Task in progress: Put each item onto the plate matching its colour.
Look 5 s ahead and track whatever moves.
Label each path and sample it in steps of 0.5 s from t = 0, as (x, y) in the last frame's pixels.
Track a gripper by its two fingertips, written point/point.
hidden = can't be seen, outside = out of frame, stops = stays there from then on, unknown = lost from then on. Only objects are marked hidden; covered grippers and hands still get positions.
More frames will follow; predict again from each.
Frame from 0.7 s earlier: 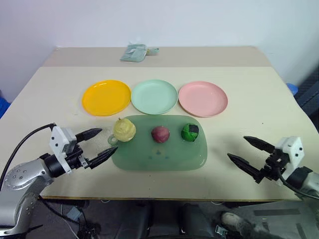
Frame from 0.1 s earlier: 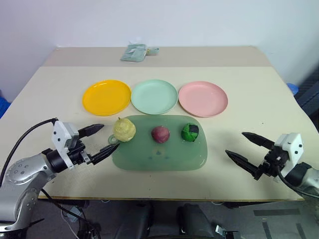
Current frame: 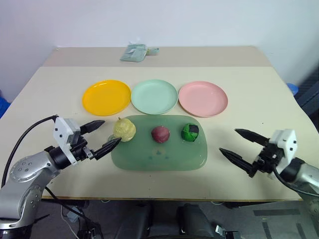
yellow pear: (124, 130) (127, 130) (124, 120) (109, 93) (111, 93) (110, 93) (109, 93) (111, 93) (110, 93) (110, 93) (106, 94)
dark red round fruit: (160, 134) (161, 134) (161, 134) (161, 134) (161, 134) (161, 134) (161, 134) (161, 134) (160, 134) (168, 110) (186, 82)
left gripper: (105, 121)/(122, 138) (116, 119)/(132, 131) (119, 110)/(134, 116) (100, 81)/(117, 82) (119, 83)/(137, 89) (150, 101)/(161, 117) (134, 122)/(141, 144) (105, 146)/(109, 172) (104, 148)/(109, 176) (107, 142)/(115, 168) (112, 132)/(123, 155)
right gripper: (235, 129)/(219, 148) (216, 125)/(205, 147) (201, 119)/(193, 143) (201, 108)/(191, 130) (203, 108)/(191, 130) (209, 118)/(196, 138) (196, 119)/(183, 139) (169, 118)/(158, 137) (162, 124)/(153, 141) (170, 103)/(160, 115) (190, 74)/(177, 82)

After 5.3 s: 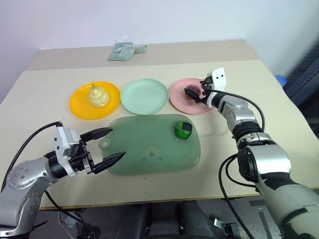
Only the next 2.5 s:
yellow pear: (99, 96) (104, 95) stops
green ball with black patch: (183, 130) (187, 130) (184, 133) (177, 123) (159, 89) (162, 97)
left gripper: (113, 129)/(126, 152) (113, 131)/(125, 154) (116, 129)/(124, 155) (114, 133)/(125, 156) (98, 113)/(120, 121) (92, 111)/(116, 118)
right gripper: (199, 83)/(184, 89) (198, 101)/(187, 113) (188, 122)/(178, 137) (177, 117)/(172, 127) (158, 83)/(152, 92) (177, 84)/(162, 97)

